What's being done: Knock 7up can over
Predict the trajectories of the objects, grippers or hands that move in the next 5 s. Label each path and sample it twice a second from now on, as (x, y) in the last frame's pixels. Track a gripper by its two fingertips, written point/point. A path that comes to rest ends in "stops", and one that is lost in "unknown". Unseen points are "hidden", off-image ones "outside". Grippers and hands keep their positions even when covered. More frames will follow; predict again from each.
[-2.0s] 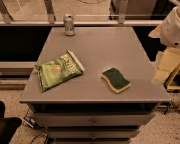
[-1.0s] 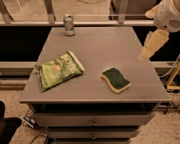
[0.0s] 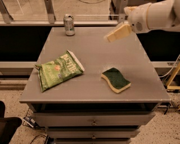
robot gripper with yellow fingers: (105, 39)/(111, 33) (95, 28)/(102, 23) (93, 24)/(100, 19) (86, 22)/(93, 17) (76, 21)/(83, 16) (69, 20)/(74, 16) (62, 21)/(68, 17) (62, 23)/(68, 18) (61, 22)/(67, 18) (60, 20)/(65, 17) (59, 22)/(64, 18)

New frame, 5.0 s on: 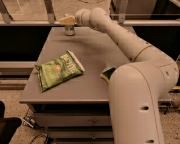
silver and green 7up can: (69, 25) (69, 25) (69, 25) (70, 25) (70, 25) (70, 24) (72, 22) (72, 20) (75, 20) (77, 24) (77, 29)
robot gripper with yellow fingers: (59, 22)/(64, 18) (59, 22)/(64, 18) (60, 22)/(64, 18) (61, 21)/(64, 18) (62, 20)/(64, 18) (62, 19)/(64, 18) (63, 17)/(66, 15) (62, 16)/(65, 14) (64, 18)/(67, 15) (65, 23)/(68, 20) (66, 30)/(69, 26)

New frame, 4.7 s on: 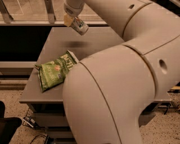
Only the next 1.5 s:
silver and green 7up can: (78, 25) (77, 31) (76, 35) (75, 39)
robot gripper with yellow fingers: (66, 25)/(68, 22) (66, 32)/(69, 28) (66, 38)/(69, 33) (66, 43)/(68, 38)

